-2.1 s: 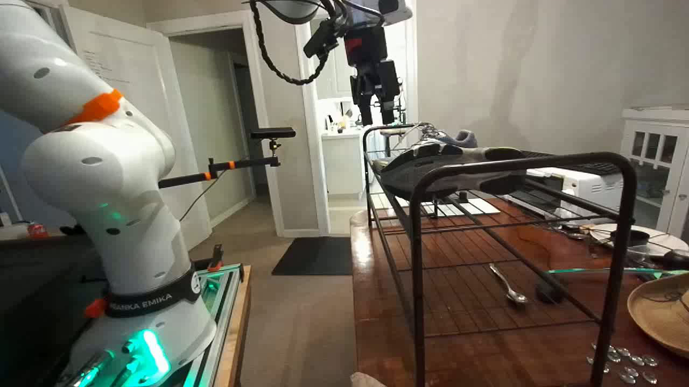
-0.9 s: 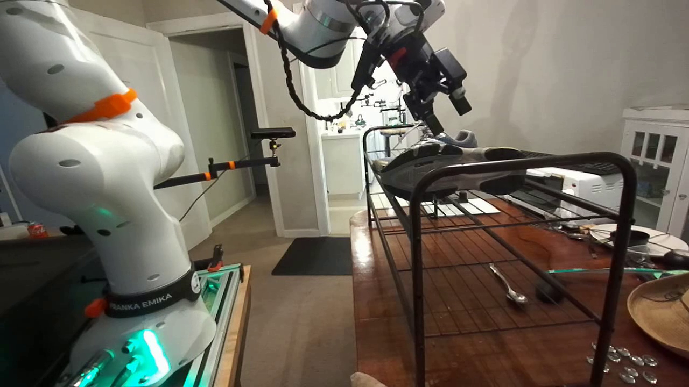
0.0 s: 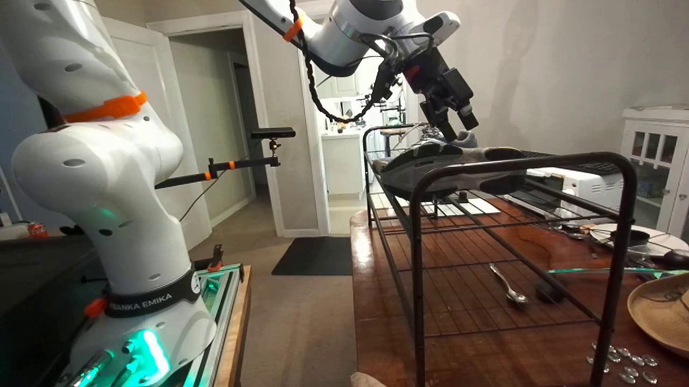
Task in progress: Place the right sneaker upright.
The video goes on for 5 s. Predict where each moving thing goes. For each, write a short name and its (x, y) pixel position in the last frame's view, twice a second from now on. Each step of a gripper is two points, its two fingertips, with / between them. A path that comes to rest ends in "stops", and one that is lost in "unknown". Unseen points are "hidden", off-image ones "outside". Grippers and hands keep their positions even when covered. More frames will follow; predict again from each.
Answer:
gray and blue sneaker: (453, 172) (453, 172) (455, 172) (457, 173) (460, 174) (462, 174) (464, 175) (467, 178) stops
gripper: (474, 128)/(454, 140) (478, 131)/(457, 142) (477, 139)/(457, 148) (481, 146)/(466, 154) (487, 146)/(474, 154) (494, 139)/(470, 154) (491, 147)/(473, 159) (489, 152)/(480, 158) (490, 149)/(488, 151) (501, 137)/(492, 151) (486, 146)/(483, 158)

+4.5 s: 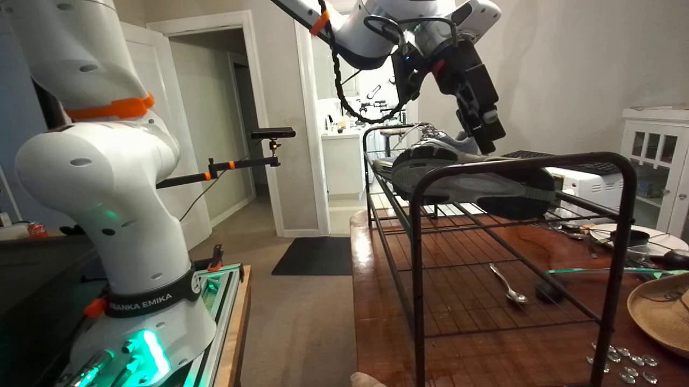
gray and blue sneaker: (470, 181) (470, 181) (470, 181) (470, 180) (470, 180) (471, 177) (478, 172) (483, 170) (482, 170) (473, 168) (458, 164)
gripper: (500, 138)/(491, 152) (485, 147)/(483, 158) (476, 152)/(479, 160) (471, 158)/(474, 165) (472, 160)/(471, 165) (471, 158)/(470, 160) (486, 152)/(481, 148) (488, 158)/(479, 151) (497, 159)/(485, 153) (480, 152)/(470, 142) (466, 150)/(456, 139)

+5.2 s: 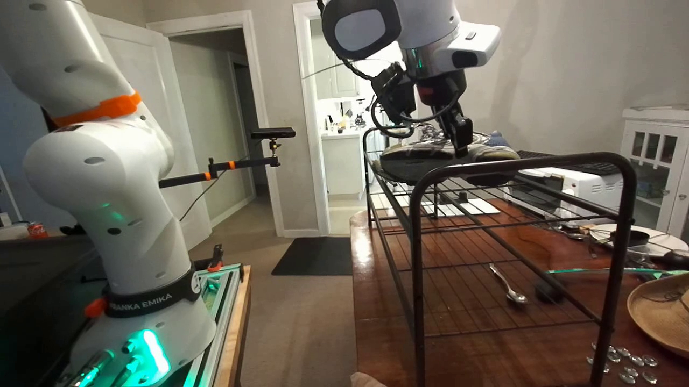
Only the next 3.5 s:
gripper: (461, 156)/(451, 144) (461, 162)/(447, 147) (478, 169)/(451, 149) (508, 150)/(472, 142) (517, 115)/(481, 116) (479, 113)/(452, 113) (450, 86)/(427, 90) (435, 79)/(415, 84)

